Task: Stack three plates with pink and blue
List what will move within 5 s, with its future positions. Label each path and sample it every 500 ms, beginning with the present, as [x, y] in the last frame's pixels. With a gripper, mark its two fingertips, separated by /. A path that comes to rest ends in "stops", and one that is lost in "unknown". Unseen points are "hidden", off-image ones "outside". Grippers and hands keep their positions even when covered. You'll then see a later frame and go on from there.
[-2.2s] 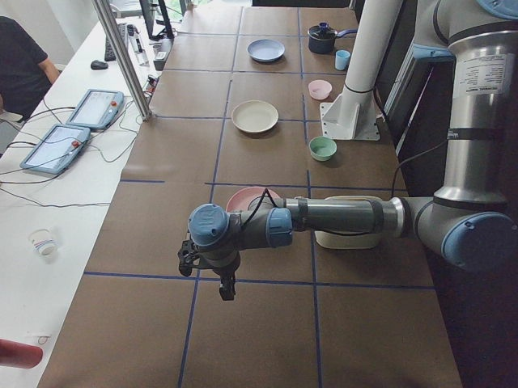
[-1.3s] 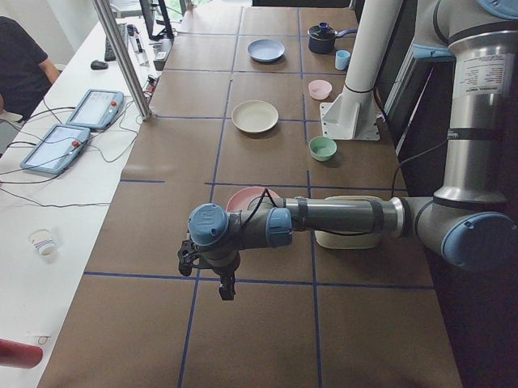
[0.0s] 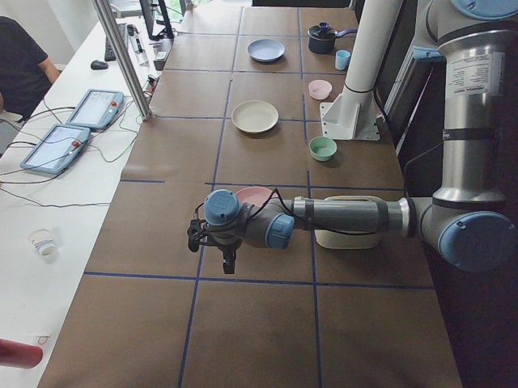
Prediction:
pink plate: [255, 212] [255, 212] [255, 212] [254, 211] [250, 205] [246, 200] [244, 186] [246, 158] [247, 131] [250, 113] [255, 115]
left gripper: [229, 273]/[228, 269] [238, 265]/[237, 261] [246, 256]/[246, 252] [253, 249]/[253, 245] [251, 243]/[251, 239] [250, 237]/[250, 233] [250, 220]/[250, 216] [253, 186]/[253, 182] [256, 152]/[256, 148] [260, 130]/[260, 127] [264, 132]/[264, 128]

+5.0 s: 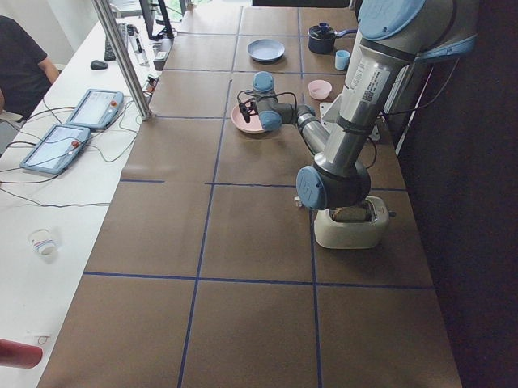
blue plate: [265, 50] [265, 50] [265, 50] [265, 50] [265, 50] [265, 50] [262, 46] [253, 37] [248, 51] [248, 68] [252, 86]
left gripper: [264, 133]/[264, 129] [265, 128]/[264, 125] [262, 137]/[262, 133] [259, 146]/[260, 143] [257, 154]/[258, 150] [256, 156]/[257, 153] [250, 172]/[249, 168] [234, 207]/[231, 203] [220, 240]/[217, 236] [215, 254]/[212, 249] [215, 256]/[212, 251]
right gripper: outside outside outside outside [265, 42]/[265, 39] [266, 42]/[266, 39] [263, 38]/[263, 36] [256, 29]/[256, 27] [252, 44]/[252, 41] [253, 58]/[253, 55] [257, 72]/[257, 69]

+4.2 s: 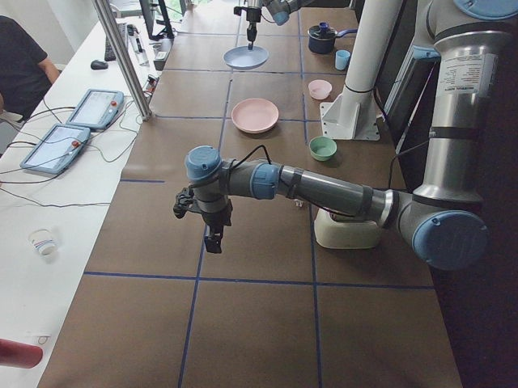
blue plate: [246, 57] [250, 74] [253, 92] [257, 110] [256, 112] stops
left gripper: [215, 253]/[212, 248] [215, 255]/[212, 250] [215, 257]/[212, 252] [215, 259]/[212, 254] [214, 260]/[212, 256] [212, 262]/[211, 257] [211, 264]/[210, 259] [219, 283]/[218, 278] [228, 301]/[225, 296] [229, 304]/[227, 299] [231, 305]/[228, 301]
right gripper: [250, 49]/[250, 47] [254, 64]/[255, 61] [259, 78]/[259, 75] [263, 92]/[264, 89] [260, 76]/[261, 73] [257, 57]/[257, 54] [254, 38]/[254, 36] [258, 24]/[258, 22] [263, 13]/[263, 11] outside outside

